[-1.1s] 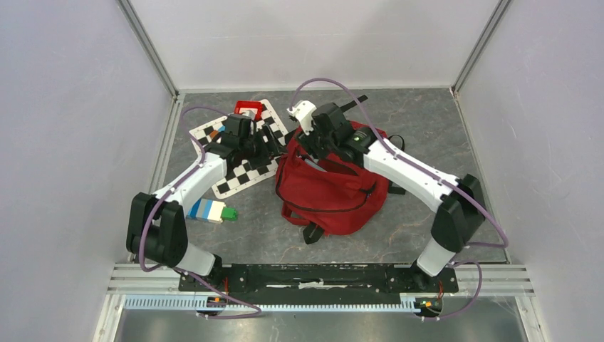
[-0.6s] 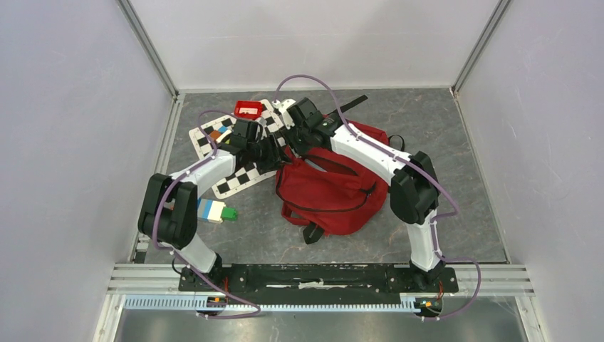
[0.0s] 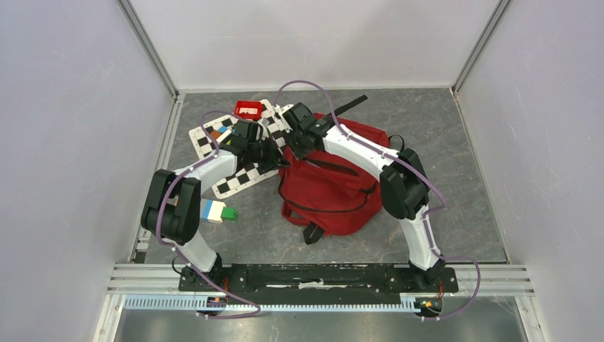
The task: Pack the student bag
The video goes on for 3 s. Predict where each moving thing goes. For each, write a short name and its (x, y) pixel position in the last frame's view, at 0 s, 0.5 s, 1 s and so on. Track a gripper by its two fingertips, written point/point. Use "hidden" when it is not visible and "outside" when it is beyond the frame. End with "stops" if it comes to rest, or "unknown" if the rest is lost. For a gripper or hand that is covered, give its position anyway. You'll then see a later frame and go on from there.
robot's left gripper: (290, 165)/(290, 165) (289, 167)/(289, 167) (285, 168)/(285, 168) (281, 167)/(281, 167) (281, 166)/(281, 166) (245, 153)/(265, 140) (208, 138)/(232, 125)
robot's right gripper: (297, 154)/(301, 152) (307, 152)/(307, 152) (319, 157)/(319, 157) (348, 166)/(348, 166) (365, 171)/(365, 171) (366, 160)/(392, 156) (414, 145)/(444, 149)

